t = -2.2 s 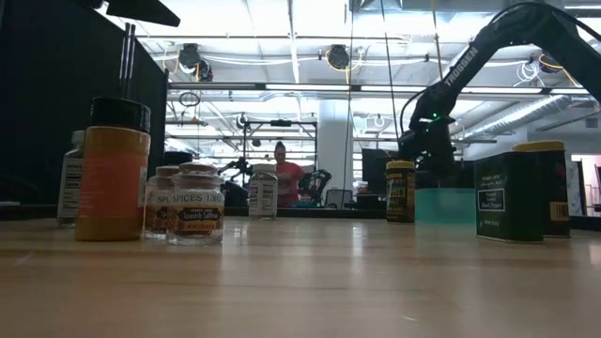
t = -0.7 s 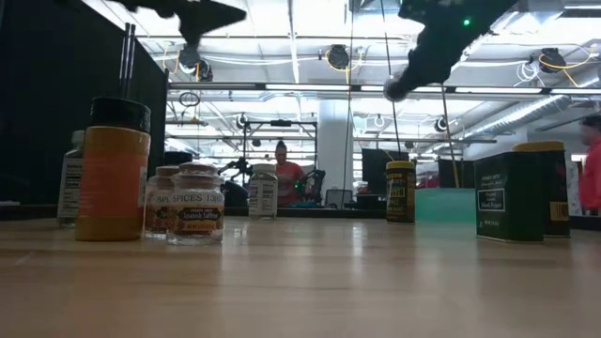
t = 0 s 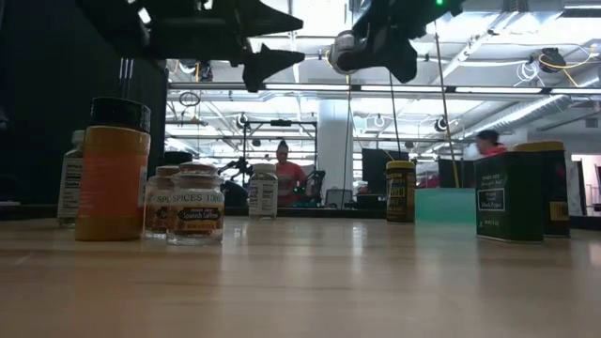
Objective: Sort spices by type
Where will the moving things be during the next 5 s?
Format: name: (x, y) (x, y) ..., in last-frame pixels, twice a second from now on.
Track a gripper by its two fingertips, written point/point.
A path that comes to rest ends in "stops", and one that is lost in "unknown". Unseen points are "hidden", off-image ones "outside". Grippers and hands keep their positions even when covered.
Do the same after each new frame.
small glass saffron jar: (347, 52) (341, 45) (341, 46) (341, 47) (333, 49) (329, 54) (329, 26) (333, 14) (332, 16) (411, 111) (436, 176)
robot's left gripper: (305, 57)/(304, 26) (331, 59)/(327, 29) (358, 61)/(356, 31) (358, 59)/(357, 38) (351, 60)/(350, 42) (332, 76)/(329, 68) (347, 25)/(337, 16) (349, 16)/(340, 6) (347, 28)/(339, 16) (269, 29)/(272, 19) (252, 14)/outside
robot's right gripper: (346, 62)/(350, 41) (337, 56)/(341, 34) (337, 57)/(341, 34) (338, 58)/(341, 35) (338, 53)/(349, 32) (341, 21)/(357, 12) outside/(328, 10) outside/(325, 4) outside/(326, 8) (402, 111)/(415, 112) (426, 169)/(439, 171)

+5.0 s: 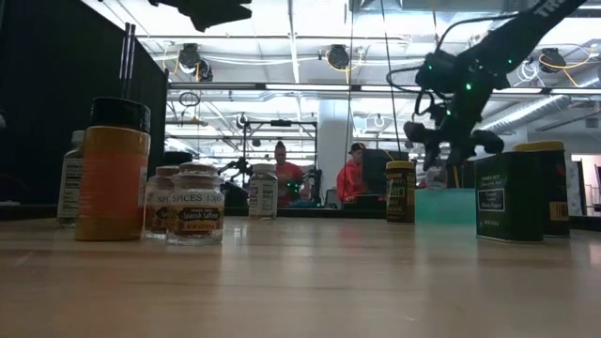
small glass saffron jar: (436, 176) (442, 181) (436, 192) (438, 199) (438, 201) (436, 207) stops
robot's left gripper: (252, 14)/outside (253, 9)/outside (253, 12)/outside (253, 12)/outside (253, 12)/outside (253, 12)/outside (228, 66)/(226, 50) (206, 67)/(196, 42) (143, 117)/(130, 108) (167, 137)/(158, 130) (180, 146)/(171, 141)
robot's right gripper: (426, 169)/(439, 171) (431, 174)/(445, 176) (424, 185)/(437, 186) (425, 193)/(440, 194) (422, 194)/(440, 194) (418, 186)/(439, 187) (377, 91)/(390, 103) (378, 26)/(382, 47) (383, 13)/(386, 35) (382, 17)/(386, 37) (383, 21)/(387, 40)

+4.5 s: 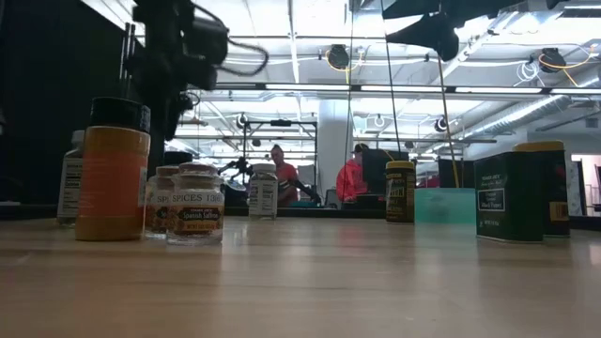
tall spice bottle with black cap: (177, 188) (177, 188) (177, 188) (205, 150) (239, 108) (282, 68) (353, 40) (424, 11) (449, 3) hidden hidden
robot's left gripper: (168, 140)/(159, 133) (180, 147)/(171, 141) (181, 160)/(169, 154) (182, 165)/(169, 161) (183, 159)/(173, 157) (284, 28)/(275, 21) outside outside outside outside outside
robot's right gripper: (382, 17)/(386, 37) (383, 21)/(387, 40) (383, 22)/(387, 41) (383, 22)/(387, 41) (384, 21)/(387, 40) outside/(404, 10) outside/(408, 12) outside/(427, 21) (462, 9)/(445, 20) outside outside

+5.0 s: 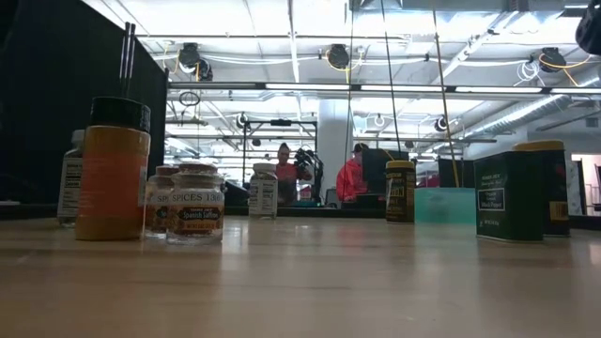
tall spice bottle with black cap: hidden hidden hidden hidden hidden hidden (528, 3) (475, 12) (461, 17) (465, 14) (468, 14)
robot's left gripper: outside outside outside outside outside outside outside outside (466, 3)/outside outside outside

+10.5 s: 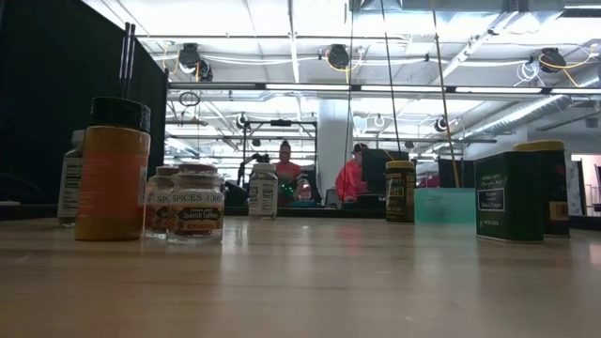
glass spice jar with silver lid and white label: (79, 179) (79, 179) (79, 179) (79, 179) (79, 179) (79, 179) (79, 179) (97, 161) (127, 130) (157, 99) (160, 135)
robot's left gripper: outside (179, 40)/(148, 12) (169, 57)/(127, 44) (156, 60)/(136, 40) (124, 76)/(98, 64) (108, 110)/(82, 99) (114, 141)/(88, 131) (112, 158)/(88, 152) (136, 124)/(125, 120) (163, 72)/(176, 71) (151, 124)/(167, 124)
robot's right gripper: outside outside outside (410, 24)/(427, 34) (412, 16)/(427, 30) (412, 16)/(426, 30) (411, 16)/(425, 30) (411, 16)/(425, 30) (411, 17)/(425, 31) (406, 40)/(419, 49) (394, 44)/(408, 52)

